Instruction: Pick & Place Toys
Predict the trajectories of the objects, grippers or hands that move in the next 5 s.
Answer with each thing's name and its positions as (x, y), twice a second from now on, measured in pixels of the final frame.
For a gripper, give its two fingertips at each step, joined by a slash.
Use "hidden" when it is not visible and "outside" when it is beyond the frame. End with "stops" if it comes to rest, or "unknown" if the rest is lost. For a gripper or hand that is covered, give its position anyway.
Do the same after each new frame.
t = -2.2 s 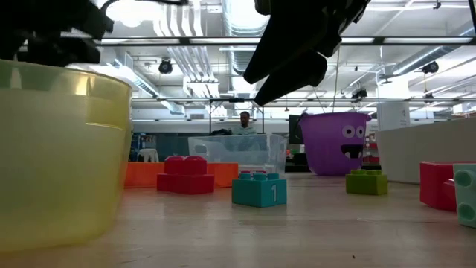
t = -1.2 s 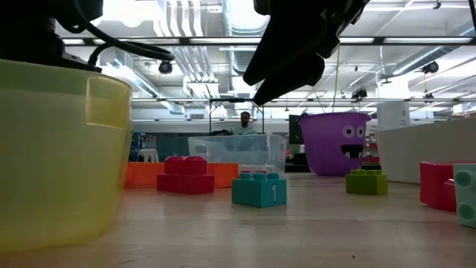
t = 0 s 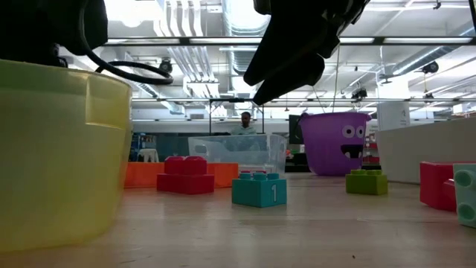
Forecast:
translucent yellow bucket: (59, 154) (58, 154) (52, 154) stops
red toy: hidden hidden hidden (36, 64) (1, 22) hidden hidden hidden hidden hidden hidden
robot's left gripper: (34, 174)/(15, 178) (28, 173)/(27, 173) (37, 159)/(37, 159) (56, 109)/(56, 109) (5, 37)/(4, 37) outside outside outside outside outside outside
robot's right gripper: (248, 84)/(256, 103) (247, 83)/(255, 102) (247, 83)/(255, 102) (247, 83)/(255, 102) (246, 83)/(255, 102) (245, 80)/(254, 101) (244, 67)/(253, 94) stops

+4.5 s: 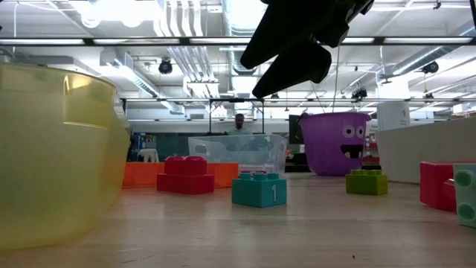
robot's left gripper: outside outside outside outside outside (34, 91)/(46, 91) (27, 137)/(39, 140) (29, 141)/(46, 144) (36, 144)/(57, 147) (83, 154)/(98, 155) (82, 157)/(96, 159)
robot's right gripper: (245, 67)/(255, 95) (245, 67)/(255, 95) (245, 67)/(255, 96) (245, 67)/(255, 96) (239, 60)/(252, 92) (240, 58)/(251, 91) (238, 43)/(244, 81) (246, 40)/(242, 77) (244, 36)/(238, 73) (243, 33)/(236, 69) (244, 33)/(234, 68)

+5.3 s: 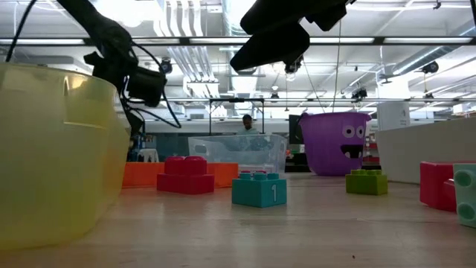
yellow toy: hidden hidden hidden hidden hidden (37, 73) (1, 60) hidden hidden hidden hidden
robot's left gripper: (82, 166)/(92, 170) (80, 173)/(84, 177) (80, 174)/(82, 175) (80, 172)/(82, 174) (95, 149)/(97, 149) (42, 104)/(42, 99) outside outside outside outside outside
robot's right gripper: (245, 29)/(234, 66) (245, 28)/(233, 65) (244, 27)/(233, 64) (243, 25)/(232, 63) (243, 25)/(231, 63) (242, 23)/(231, 62) (232, 11)/(226, 55) (231, 11)/(229, 59) (231, 8)/(231, 60) (245, 14)/(239, 64) (245, 13)/(239, 64)

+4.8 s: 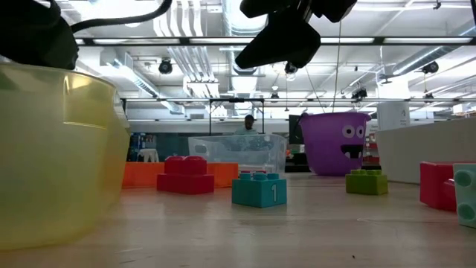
robot's left gripper: outside outside outside outside outside outside (118, 63)/(115, 48) (135, 79)/(134, 70) (143, 77)/(144, 67) (146, 68)/(146, 56) (146, 68)/(145, 56)
robot's right gripper: (245, 14)/(239, 64) (245, 13)/(239, 64) (245, 12)/(239, 64) (244, 12)/(239, 63) (244, 12)/(239, 63) (234, 24)/(239, 68) (289, 111)/(310, 129) (354, 149)/(372, 153) (358, 176)/(376, 177) (350, 194)/(366, 189) (368, 198)/(373, 191)

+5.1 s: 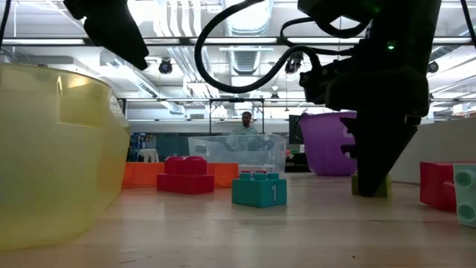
lime green block: (371, 184) (353, 161) (283, 55) (263, 37) (244, 19) (225, 2) (214, 5) (204, 9) (115, 40) (22, 54) hidden
robot's left gripper: (146, 68)/(145, 56) (146, 67)/(146, 55) (194, 20)/outside (213, 12)/outside (220, 20)/outside (226, 6)/outside (227, 2)/outside (209, 14)/(212, 2) (122, 45)/(120, 35) outside outside
robot's right gripper: (371, 198)/(375, 193) (349, 172)/(353, 169) (275, 63)/(278, 64) (235, 3)/(240, 6) outside outside outside outside/(225, 3) (224, 23)/(251, 43) (223, 39)/(253, 58) (209, 55)/(242, 72)

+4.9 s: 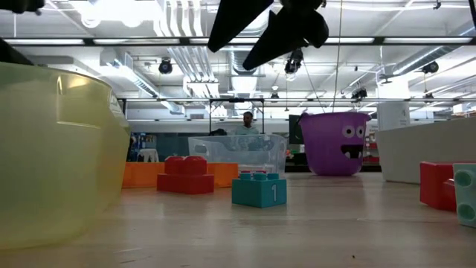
translucent yellow bucket: (45, 154) (45, 154) (45, 149) (46, 144) (46, 147) (44, 152) (32, 153) (24, 153) stops
robot's left gripper: outside outside outside outside outside outside outside (4, 98)/outside (76, 27)/outside (79, 32)/outside (85, 34)/outside
robot's right gripper: (213, 50)/(245, 68) (204, 65)/(237, 81) (202, 64)/(234, 80) (202, 65)/(234, 80) (202, 64)/(234, 79) (202, 64)/(234, 79) (202, 65)/(234, 79) (222, 83)/(258, 102) (249, 152)/(285, 158) (239, 174)/(278, 175) (240, 185)/(275, 184)

